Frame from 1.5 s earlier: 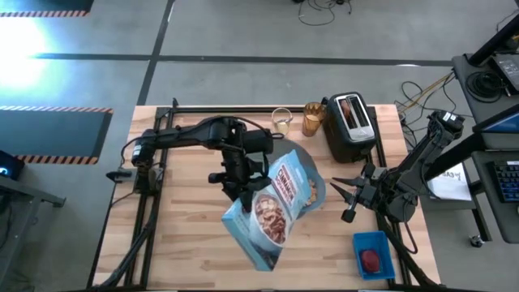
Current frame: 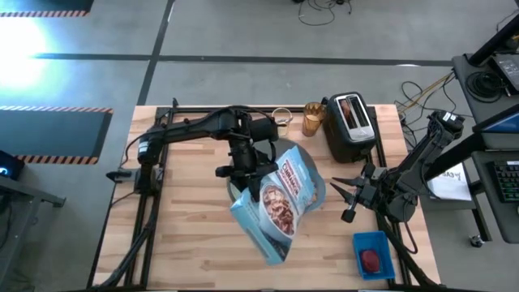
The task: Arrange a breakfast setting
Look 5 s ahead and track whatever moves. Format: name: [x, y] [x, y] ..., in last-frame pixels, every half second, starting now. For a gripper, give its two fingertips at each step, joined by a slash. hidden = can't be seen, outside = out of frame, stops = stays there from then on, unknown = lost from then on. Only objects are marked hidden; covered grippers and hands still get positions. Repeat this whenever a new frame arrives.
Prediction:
light blue cereal box: [275, 204] [272, 202] [268, 200] [268, 201] [267, 202] [267, 202] [266, 202] [265, 203] [267, 191] [255, 170] [239, 157]
robot's left gripper: [250, 202]/[255, 202] [250, 198]/[255, 198] [246, 197]/[251, 197] [246, 196]/[251, 197] [245, 198]/[250, 198] [241, 202]/[246, 203] [240, 205]/[245, 207] [239, 204]/[243, 205] [240, 200]/[244, 202] [230, 190]/[233, 194] [208, 176]/[211, 180]

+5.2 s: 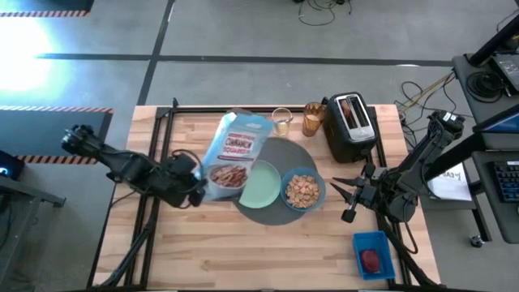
light blue cereal box: [234, 155] [221, 140] [208, 125] [200, 119] [202, 124] [204, 128] [206, 131] [208, 133] stops
robot's left gripper: [204, 177]/[208, 180] [196, 169]/[199, 171] [187, 150]/[190, 151] [187, 150]/[190, 151] [191, 152]/[194, 154] [199, 160]/[202, 162] [204, 164]/[207, 165] [203, 166]/[210, 169] [201, 167]/[212, 172] stops

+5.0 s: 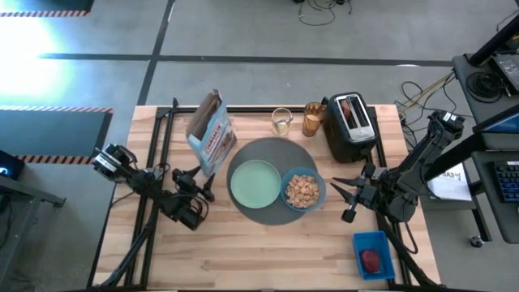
light blue cereal box: [211, 133] [210, 133] [209, 133] [208, 133] [205, 128] [195, 121] [181, 114] [174, 113] stops
robot's left gripper: [203, 166]/[214, 173] [201, 162]/[212, 168] [198, 158]/[208, 162] [204, 161]/[205, 162] [203, 158]/[204, 159] [197, 147]/[198, 147] [184, 143]/[185, 143] [174, 141]/[175, 141] [174, 142]/[176, 142] [175, 152]/[185, 151] [186, 167]/[197, 166]

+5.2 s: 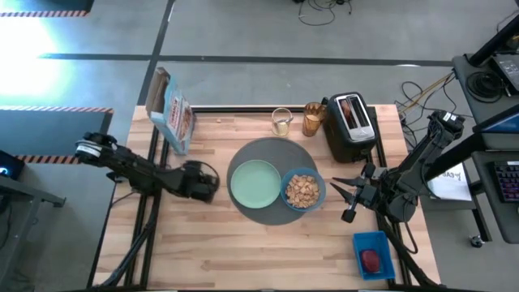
robot's left gripper: [197, 175]/[208, 177] [220, 185]/[229, 194] [233, 188]/[240, 201] [234, 190]/[241, 203] [234, 191]/[240, 205] [227, 182]/[236, 193] [226, 180]/[231, 190] [222, 180]/[225, 190] [218, 180]/[220, 190] stops
robot's right gripper: [330, 183]/[332, 179] [330, 183]/[332, 179] [330, 183]/[332, 179] [330, 183]/[332, 179] [331, 180]/[333, 177] [337, 170]/[340, 167] [345, 159]/[347, 156] [353, 147]/[355, 144] [355, 140]/[359, 137] [348, 138]/[355, 133] [337, 135]/[344, 129]

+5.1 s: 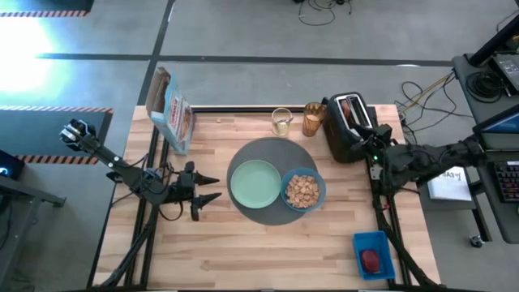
slice of brown toast: [345, 110] [345, 110] [345, 110] [345, 110] hidden hidden hidden hidden hidden hidden [330, 99]
robot's right gripper: [336, 132]/[344, 127] [332, 125]/[340, 121] [339, 116]/[348, 112] [345, 113]/[355, 110] [343, 110]/[353, 107] [342, 109]/[352, 107] [340, 111]/[346, 109] [343, 110]/[346, 109] [342, 110]/[347, 109] [344, 104]/[345, 104] [340, 96]/[340, 95]

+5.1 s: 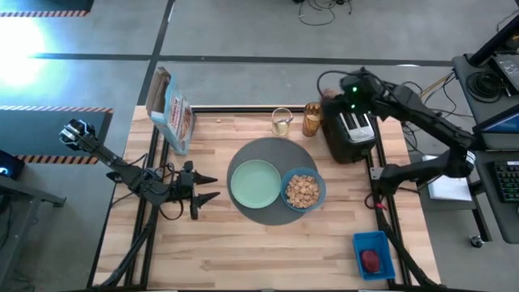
slice of brown toast: [330, 99] [281, 145] [264, 171] [260, 173] [259, 175] [260, 181] [260, 187] stops
robot's right gripper: [333, 99]/[333, 99] [287, 141]/[287, 140] [266, 170]/[267, 169] [264, 173]/[264, 173] [263, 175]/[263, 174] [261, 183]/[261, 178] [267, 155]/[270, 150] [282, 124]/[286, 119] [290, 121]/[290, 115] stops

